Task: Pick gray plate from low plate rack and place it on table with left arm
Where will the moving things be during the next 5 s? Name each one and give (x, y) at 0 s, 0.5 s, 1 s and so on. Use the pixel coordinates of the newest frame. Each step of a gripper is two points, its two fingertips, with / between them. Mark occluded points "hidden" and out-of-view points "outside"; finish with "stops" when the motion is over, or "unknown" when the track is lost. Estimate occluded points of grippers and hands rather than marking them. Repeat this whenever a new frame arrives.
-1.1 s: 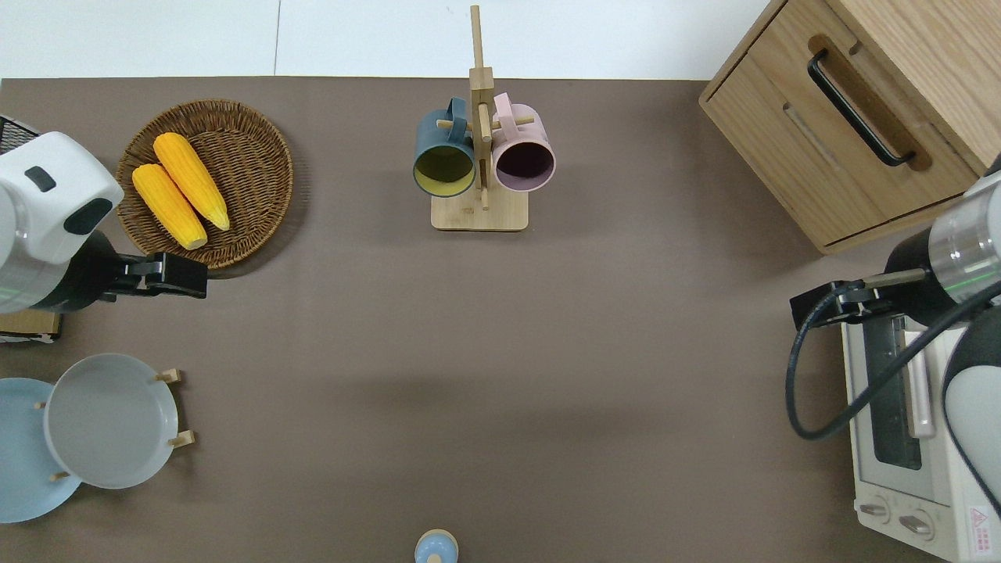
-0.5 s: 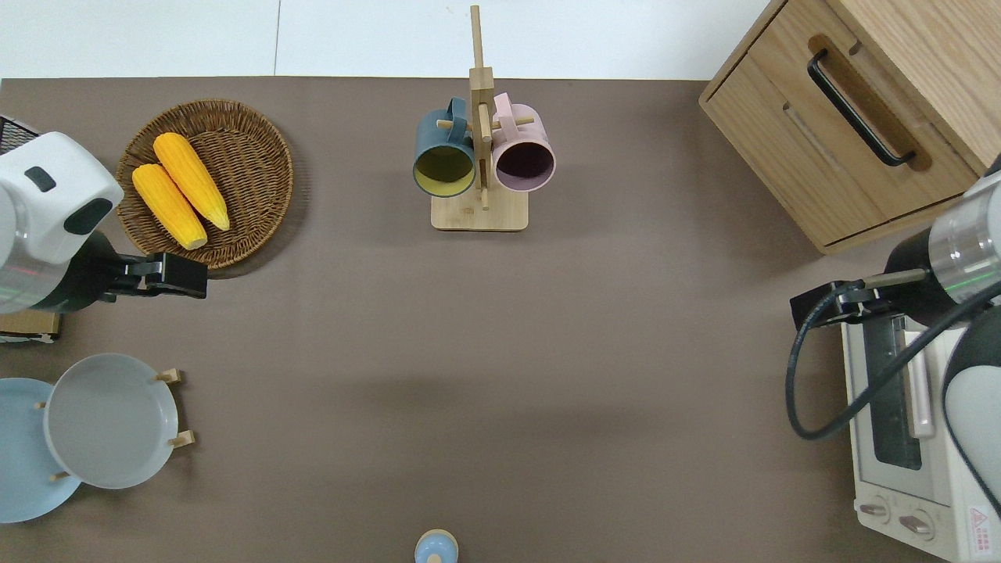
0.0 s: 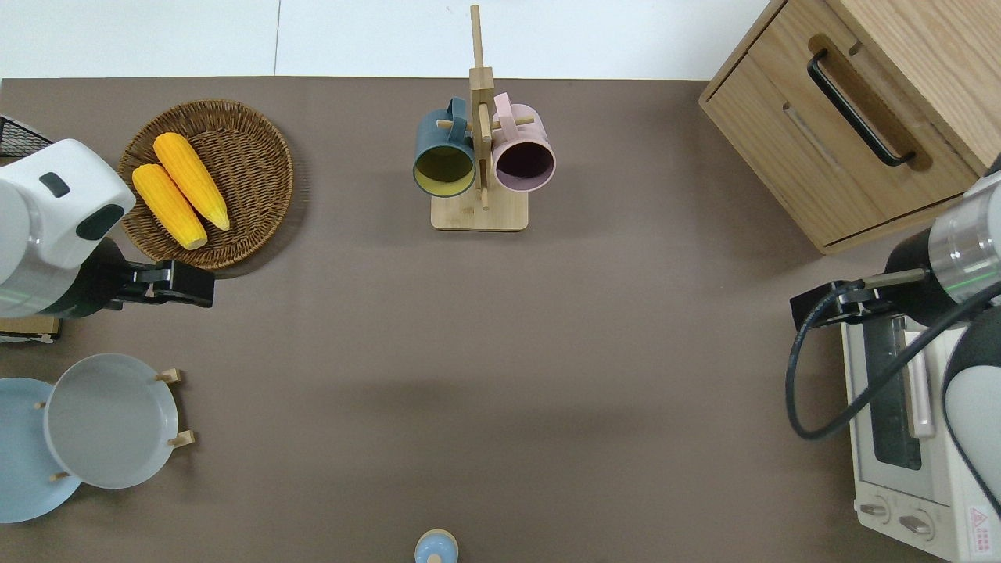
gray plate: (111, 421) (111, 421) (111, 421) (111, 421) (111, 421) (111, 421) (111, 421) (110, 421) (92, 419) (65, 418) (182, 399)
left gripper: (213, 285)/(210, 292) (216, 296)/(213, 304) (216, 350)/(213, 357) (160, 367)/(159, 373) (105, 384)/(106, 389) (88, 395)/(90, 399) (89, 397)/(92, 400) (81, 414)/(84, 416) (56, 411)/(56, 416) (21, 409)/(21, 413) (134, 397)/(132, 401)

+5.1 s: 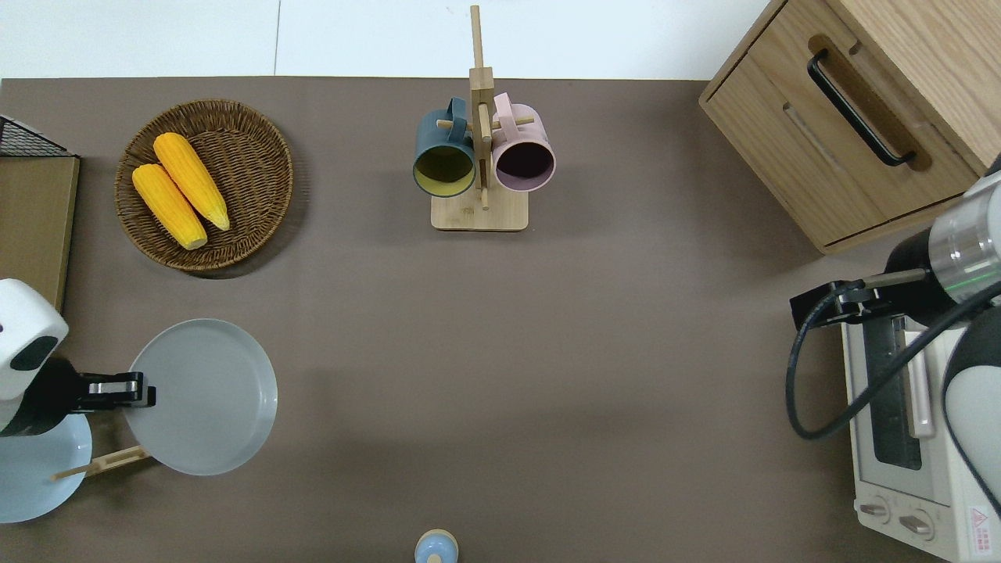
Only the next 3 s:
gray plate: (202, 396) (269, 396) (286, 393) (296, 393) (302, 392) (306, 392) (310, 391)
left gripper: (153, 396)/(152, 399) (225, 391)/(222, 394) (246, 387)/(243, 390) (254, 387)/(251, 391) (233, 371)/(230, 374) (197, 345)/(194, 349) (161, 320)/(158, 324)

